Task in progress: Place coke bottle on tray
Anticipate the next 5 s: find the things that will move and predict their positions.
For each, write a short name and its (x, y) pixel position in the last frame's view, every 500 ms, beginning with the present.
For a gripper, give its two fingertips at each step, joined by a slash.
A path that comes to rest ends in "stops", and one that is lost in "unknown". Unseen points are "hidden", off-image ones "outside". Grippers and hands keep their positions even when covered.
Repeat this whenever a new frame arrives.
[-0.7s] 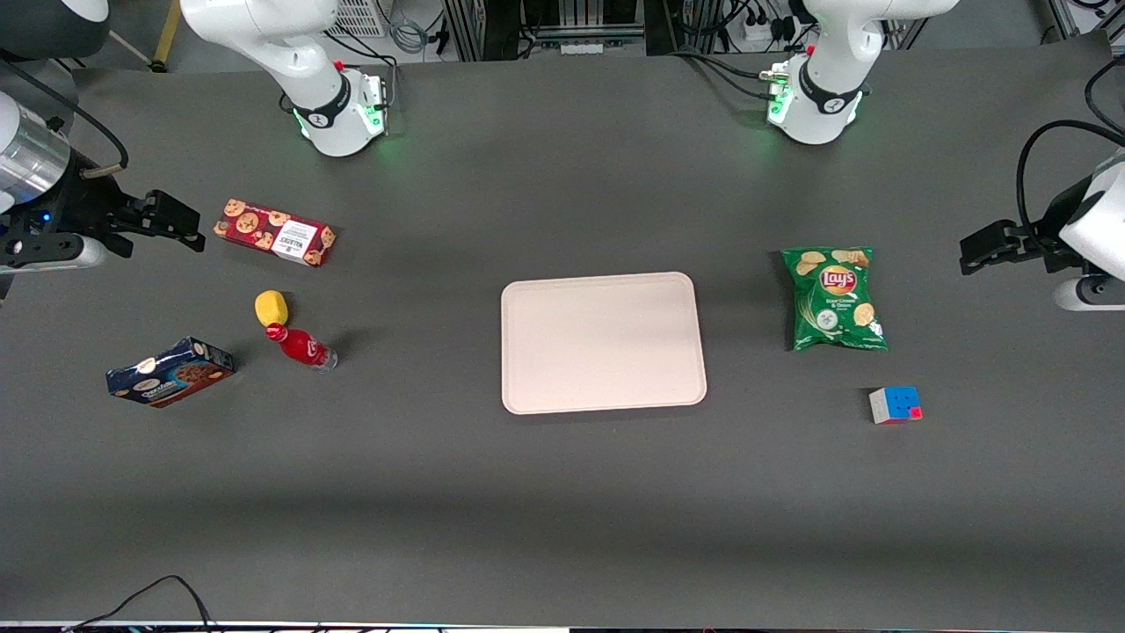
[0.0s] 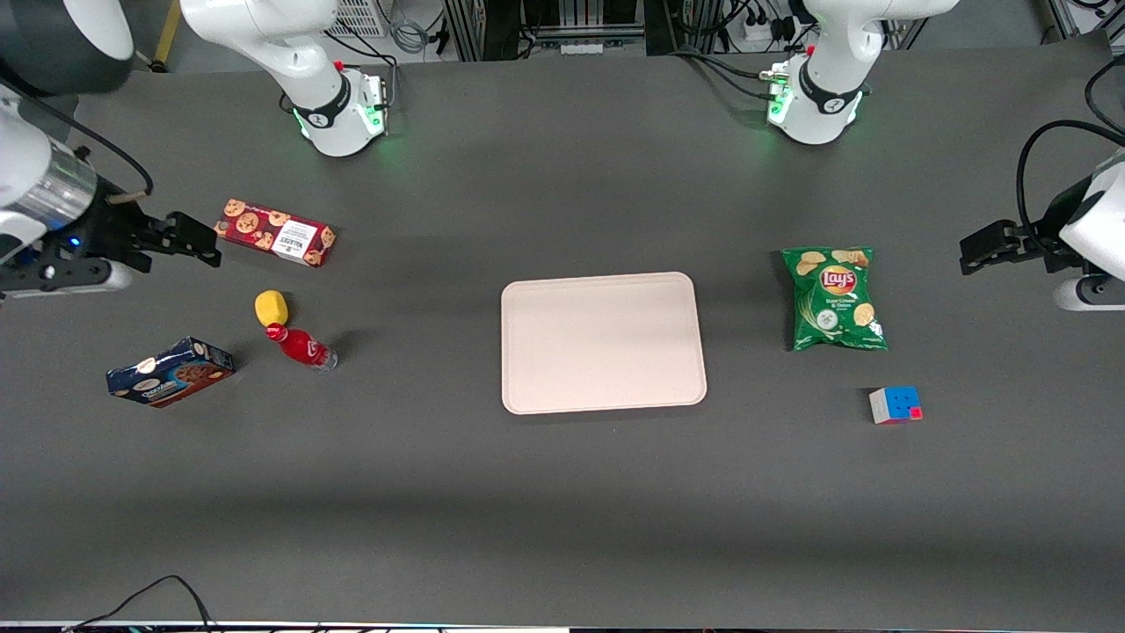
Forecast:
red coke bottle: (304, 348) (304, 348) (304, 348) (304, 348) (307, 348) (305, 349) (279, 327) (284, 292) (396, 303) (508, 321) (526, 339)
gripper: (154, 267)/(217, 262) (212, 306)/(268, 302) (247, 327)/(298, 321) (263, 337)/(312, 331) (274, 338)/(302, 334) (278, 340)/(295, 337) (244, 315)/(264, 312) (240, 273)/(263, 269) (390, 261)/(413, 260) (497, 307)/(516, 310) (523, 330)/(541, 333)

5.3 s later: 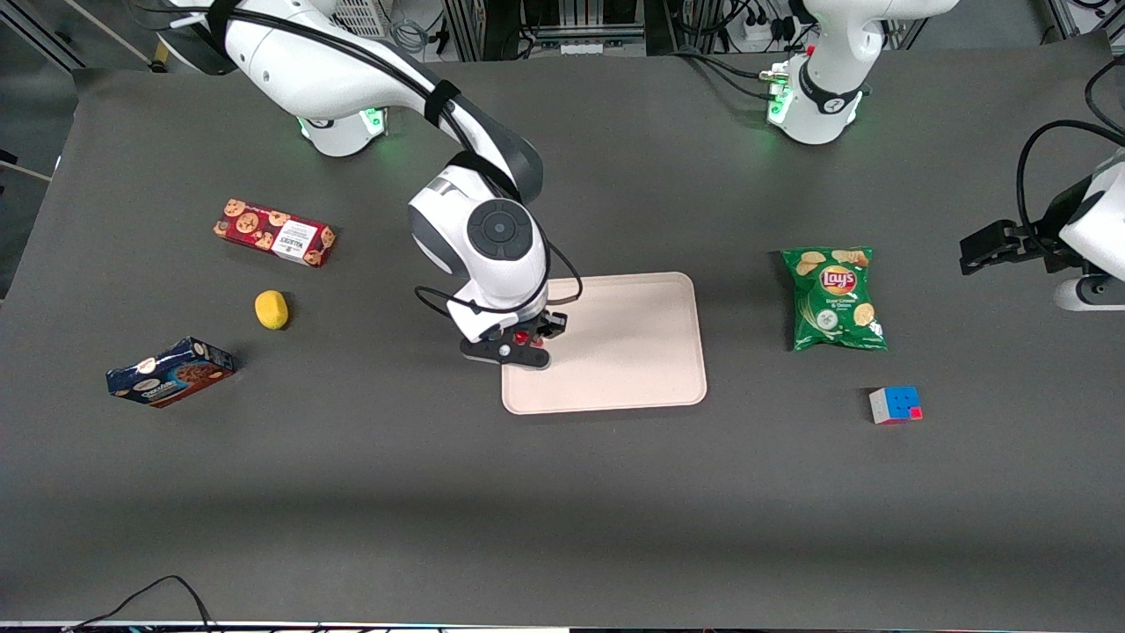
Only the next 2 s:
gripper: (518, 335)/(536, 338) (516, 340)/(540, 344) (482, 346)/(535, 359) (344, 324)/(407, 328) (167, 276)/(230, 274)

